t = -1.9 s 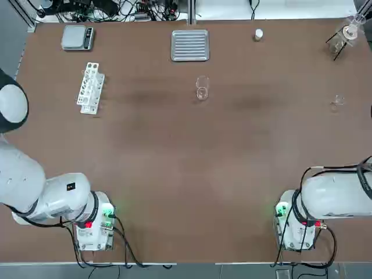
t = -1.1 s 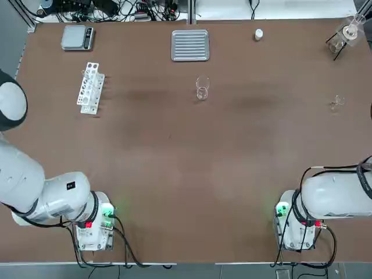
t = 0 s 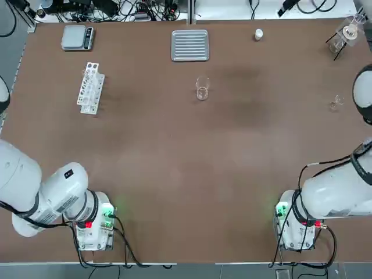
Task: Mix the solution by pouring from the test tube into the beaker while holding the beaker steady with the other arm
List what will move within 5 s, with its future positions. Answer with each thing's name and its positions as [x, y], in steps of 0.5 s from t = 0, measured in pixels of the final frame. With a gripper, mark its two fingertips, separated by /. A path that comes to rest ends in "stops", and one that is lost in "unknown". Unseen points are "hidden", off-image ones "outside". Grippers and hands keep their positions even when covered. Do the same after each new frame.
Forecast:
left gripper: [35, 16]/[42, 1] [44, 36]/[50, 21] [54, 54]/[60, 39] [64, 69]/[70, 53] [74, 79]/[80, 63] [83, 80]/[87, 64] [87, 79]/[90, 64] [90, 80]/[93, 68] [91, 81]/[93, 70] stops
right gripper: [279, 16]/[285, 4] [263, 36]/[265, 24] [248, 56]/[247, 42] [234, 73]/[233, 58] [221, 87]/[221, 70] [214, 94]/[214, 77] [211, 96]/[212, 79] [210, 96]/[211, 80] [208, 98]/[210, 81] [206, 98]/[208, 82] [205, 99]/[206, 83]

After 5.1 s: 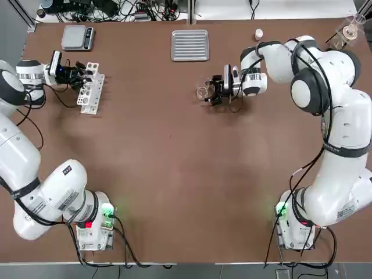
clear glass test tube: [88, 78] [88, 78] [88, 78] [88, 78] [89, 78] [88, 75] [87, 73] [85, 69] [85, 63] [86, 56] [96, 50]
left gripper: [92, 80]/[93, 73] [92, 80]/[93, 74] [92, 80]/[93, 74] [91, 80]/[92, 74] [91, 78]/[91, 74] [88, 74]/[89, 70] [86, 70]/[87, 66] [83, 66]/[84, 61] [84, 59]/[85, 55] [85, 52]/[86, 48] [96, 47]/[98, 43]

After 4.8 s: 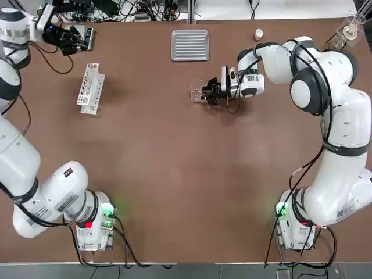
clear glass test tube: [86, 52] [110, 48] [134, 48] [156, 54] [163, 63] [172, 67] [177, 71] [180, 75] stops
left gripper: [85, 48]/[87, 44] [112, 46]/[114, 41] [139, 46]/[141, 41] [161, 51]/[163, 45] [170, 62]/[173, 57] [179, 66]/[181, 62] [184, 72]/[185, 67] [186, 77]/[187, 72] [187, 79]/[188, 75] stops

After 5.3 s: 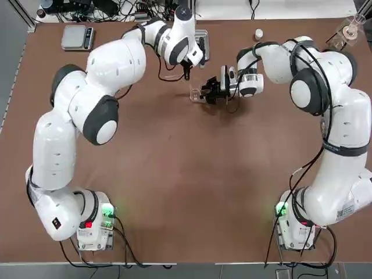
clear glass test tube: [180, 76] [181, 77] [181, 77] [180, 76] [180, 75] [180, 75] [179, 73] [176, 65] [159, 44] [133, 28] [110, 32]
left gripper: [187, 80]/[188, 76] [187, 83]/[188, 78] [186, 85]/[188, 81] [185, 85]/[187, 80] [184, 84]/[187, 79] [185, 84]/[188, 79] [185, 83]/[188, 79] [180, 73]/[182, 69] [164, 49]/[166, 45] [140, 32]/[141, 27] [113, 33]/[116, 27]
right gripper: [200, 97]/[201, 88] [199, 97]/[201, 88] [199, 97]/[201, 88] [199, 97]/[201, 88] [199, 97]/[201, 88] [199, 97]/[201, 88] [199, 97]/[201, 88] [199, 97]/[201, 87] [200, 97]/[202, 84] [203, 93]/[205, 76] [212, 83]/[215, 67]

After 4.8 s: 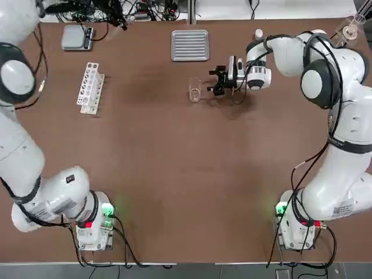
clear glass test tube: [122, 27] [95, 39] [84, 53] [79, 62] [81, 63] [84, 69] [84, 70] [85, 71] [86, 73] [87, 74] [88, 76]
left gripper: [125, 30]/[127, 24] [98, 38]/[101, 32] [84, 48]/[85, 44] [77, 56]/[78, 51] [78, 58]/[80, 53] [81, 64]/[83, 59] [81, 66]/[82, 60] [81, 67]/[83, 62] [83, 70]/[84, 64] [85, 72]/[86, 66] [86, 73]/[87, 68]
right gripper: [207, 89]/[209, 73] [219, 74]/[223, 58] [226, 59]/[231, 44] [231, 43]/[236, 27] [235, 28]/[242, 16] [241, 16]/[245, 6] [244, 11]/[256, 9] [248, 10]/[262, 9] outside outside outside

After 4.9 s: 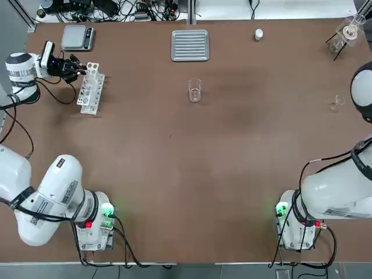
left gripper: [86, 73]/[87, 68] [87, 74]/[88, 69] [88, 76]/[90, 70] [89, 77]/[90, 71] [89, 79]/[91, 71] [89, 81]/[91, 71] [76, 78]/[79, 60] [59, 62]/[63, 42] [58, 36]/[63, 17] [77, 13]/[82, 1] outside

